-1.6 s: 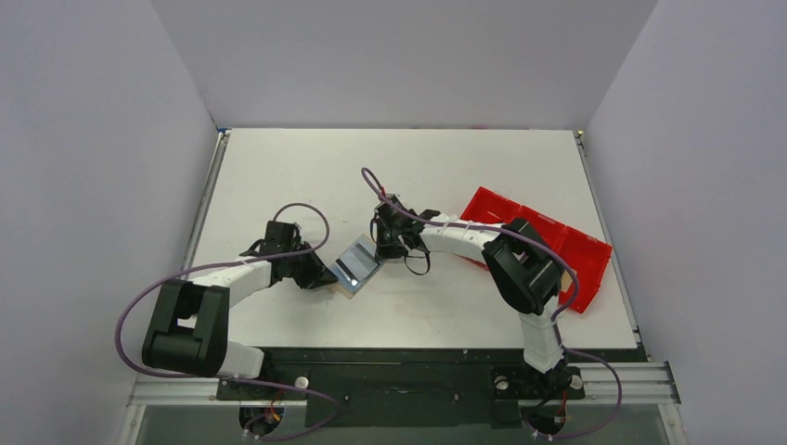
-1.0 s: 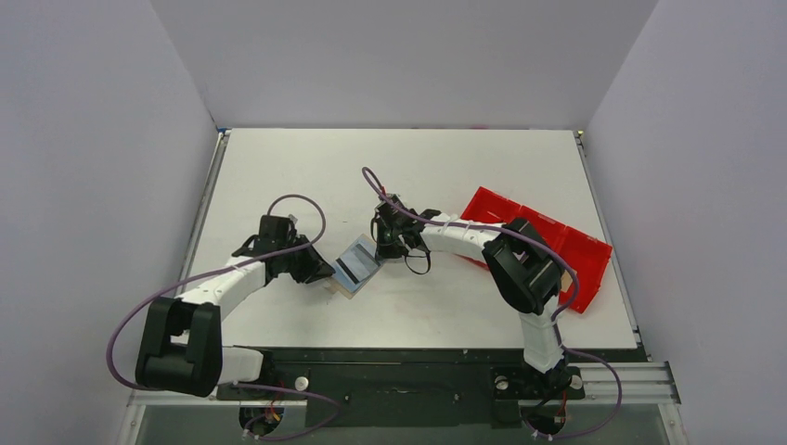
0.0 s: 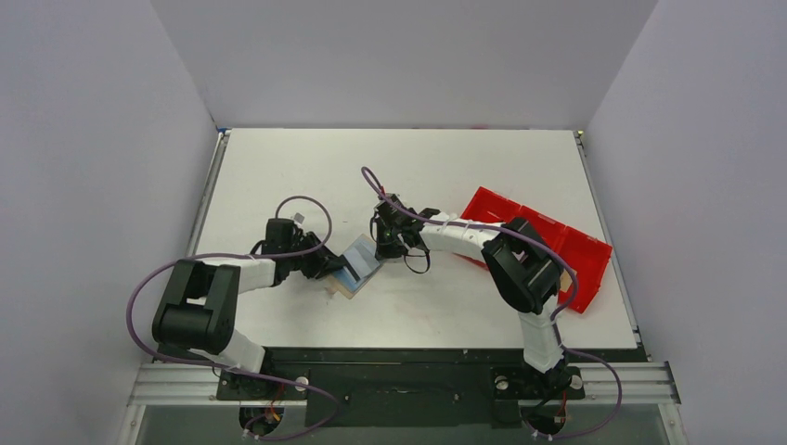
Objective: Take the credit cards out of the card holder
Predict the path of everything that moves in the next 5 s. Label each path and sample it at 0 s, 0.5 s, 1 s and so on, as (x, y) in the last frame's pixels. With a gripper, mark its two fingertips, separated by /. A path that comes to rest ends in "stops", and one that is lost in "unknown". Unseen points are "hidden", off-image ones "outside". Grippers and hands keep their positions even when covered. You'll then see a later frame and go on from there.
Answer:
silver card with black stripe: (355, 264) (356, 264) (356, 264) (353, 267) (346, 272) (335, 268) (334, 252) (356, 234) (380, 224) (396, 221) (403, 224)
robot's left gripper: (342, 266)/(344, 263) (343, 266)/(345, 263) (345, 265)/(346, 263) (345, 265)/(345, 265) (336, 272)/(336, 272) (327, 265)/(327, 265) (324, 249)/(324, 249) (341, 229)/(341, 229) (373, 217)/(373, 217) (386, 216)/(386, 216) (386, 217)/(390, 214)
robot's right gripper: (377, 257)/(377, 257) (377, 257)/(377, 257) (377, 257)/(377, 257) (377, 257)/(377, 257) (377, 257)/(377, 257) (377, 256)/(377, 256) (387, 249)/(400, 249) (401, 227)/(420, 231) (395, 220)/(407, 223) (395, 220)/(399, 221) (400, 222)/(400, 222)

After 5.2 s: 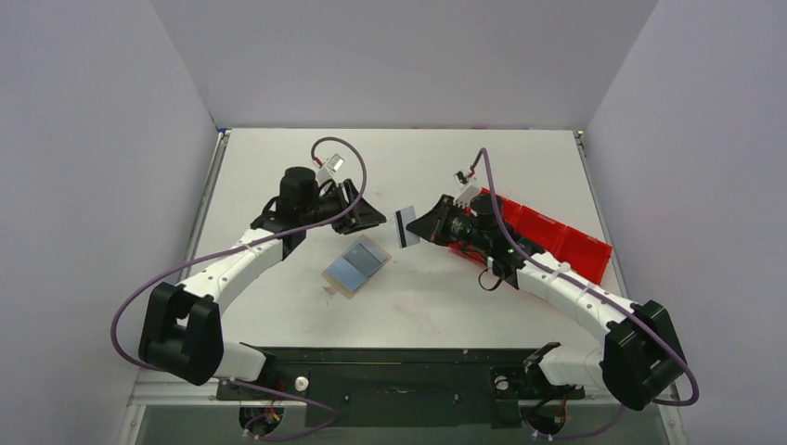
silver card with black stripe: (407, 226) (450, 230) (501, 241) (517, 254) (518, 254) (518, 254) (518, 254) hidden hidden hidden hidden
robot's left gripper: (379, 221)/(385, 218) (362, 228)/(371, 224) (357, 232)/(366, 228) (355, 229)/(365, 225) (352, 230)/(362, 226) (352, 231)/(362, 228) (345, 239)/(355, 235) (325, 285)/(328, 283) (326, 280)/(328, 279) (323, 267)/(325, 266) (325, 266)/(327, 265)
robot's right gripper: (408, 226)/(408, 226) (449, 228)/(449, 228) (513, 245)/(513, 245) (538, 252)/(538, 252) (541, 250)/(541, 250) (527, 237)/(540, 244) (459, 216)/(476, 220) (379, 245)/(392, 243) (368, 257)/(378, 254) stops

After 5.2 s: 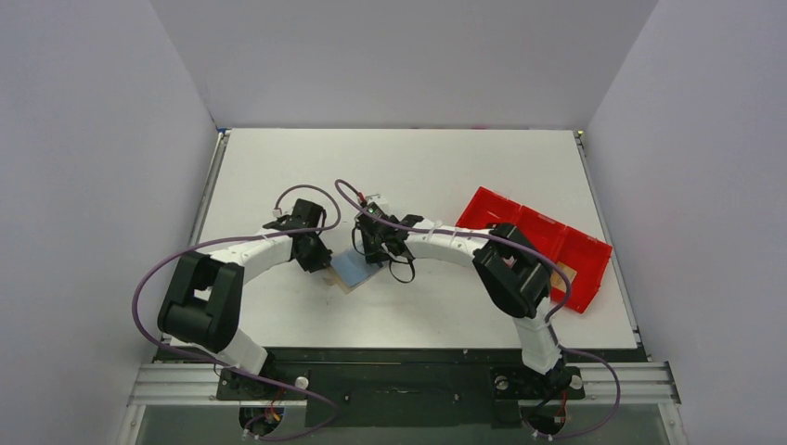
robot's left gripper: (326, 265)/(328, 264) (327, 265)/(329, 264) (326, 250)/(328, 249) (344, 245)/(346, 244) (345, 253)/(346, 252) (345, 253)/(345, 252) (345, 253)/(345, 252) (345, 253)/(345, 252) (337, 253)/(339, 251) (327, 239)/(331, 237) (326, 241)/(329, 238)
robot's right gripper: (367, 258)/(368, 258) (352, 265)/(352, 265) (348, 269)/(348, 268) (347, 268)/(347, 268) (347, 267)/(347, 267) (370, 244)/(377, 244) (369, 251)/(375, 252) (366, 256)/(371, 257) (366, 259)/(366, 259) (352, 267)/(352, 267) (344, 279)/(349, 278)

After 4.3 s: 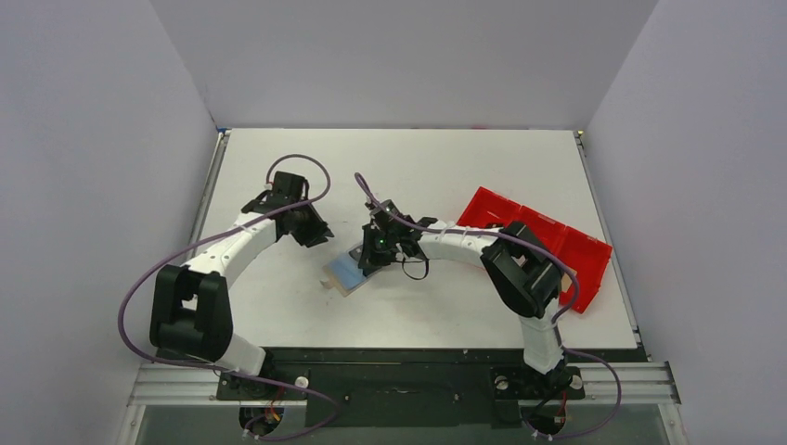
robot's left gripper: (328, 238)/(331, 235) (326, 240)/(329, 238) (326, 243)/(329, 240) (331, 244)/(334, 241) (341, 265)/(344, 262) (346, 270)/(349, 268) stops
robot's right gripper: (358, 266)/(358, 266) (345, 274)/(346, 274) (340, 278)/(350, 277) (343, 263)/(352, 261) (369, 260)/(370, 260) (370, 261)/(370, 261) (368, 263)/(369, 263) stops

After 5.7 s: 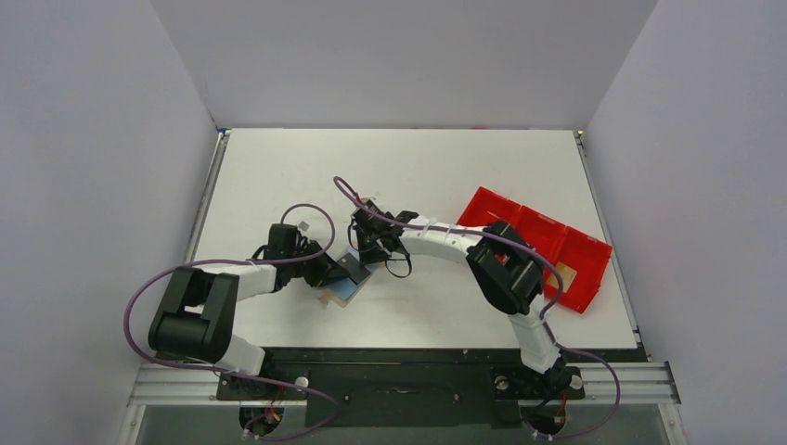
black credit card: (353, 268) (353, 268) (351, 270) (348, 272) (346, 273) (342, 276) (338, 279) (334, 280) (332, 275) (330, 271) (338, 255)
robot's left gripper: (348, 274)/(349, 273) (348, 273)/(348, 273) (346, 276)/(346, 276) (343, 277)/(343, 277) (339, 279)/(339, 279) (337, 284)/(337, 283) (334, 283)/(334, 283) (326, 286)/(326, 286) (324, 280)/(324, 280) (324, 273)/(324, 273) (330, 259)/(330, 259)
robot's right gripper: (361, 263)/(361, 263) (361, 263)/(361, 263) (362, 262)/(362, 262) (362, 262)/(362, 262) (361, 261)/(361, 261) (360, 261)/(360, 261) (360, 261)/(360, 261) (360, 261)/(360, 261) (360, 256)/(369, 256) (370, 244)/(385, 243) (367, 242)/(382, 243)

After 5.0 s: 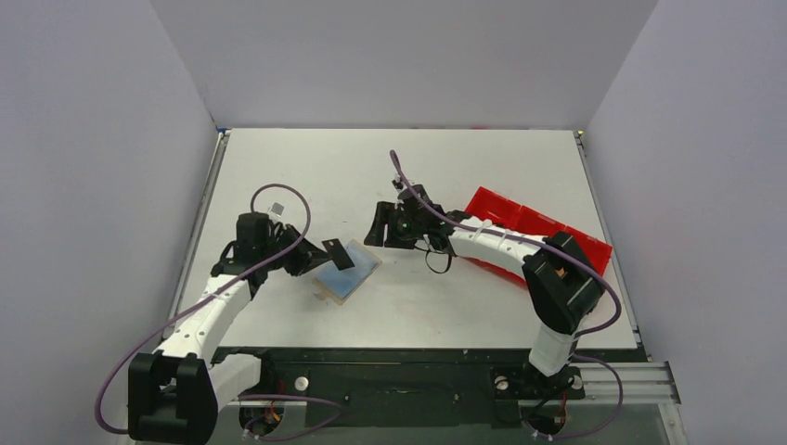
black credit card: (338, 253) (350, 225) (353, 220) (354, 219) (365, 222) (433, 209) (459, 220) (483, 232) (483, 234) (480, 234) hidden
robot's left gripper: (331, 256)/(331, 256) (341, 229)/(341, 229) (344, 224)/(344, 224) (344, 224)/(344, 224) (340, 231)/(343, 226) (333, 237)/(337, 232) (331, 245)/(336, 240) (330, 245)/(336, 241) (330, 245)/(336, 241) (328, 246)/(334, 241) (314, 274)/(320, 268)
robot's right gripper: (366, 241)/(381, 243) (361, 218)/(371, 223) (357, 215)/(362, 220) (355, 224)/(355, 224) (367, 227)/(367, 227) (431, 212)/(431, 212) (464, 225)/(464, 225) (488, 228)/(488, 228) (485, 228)/(490, 231) (480, 220)/(495, 231) (422, 214)/(442, 218)

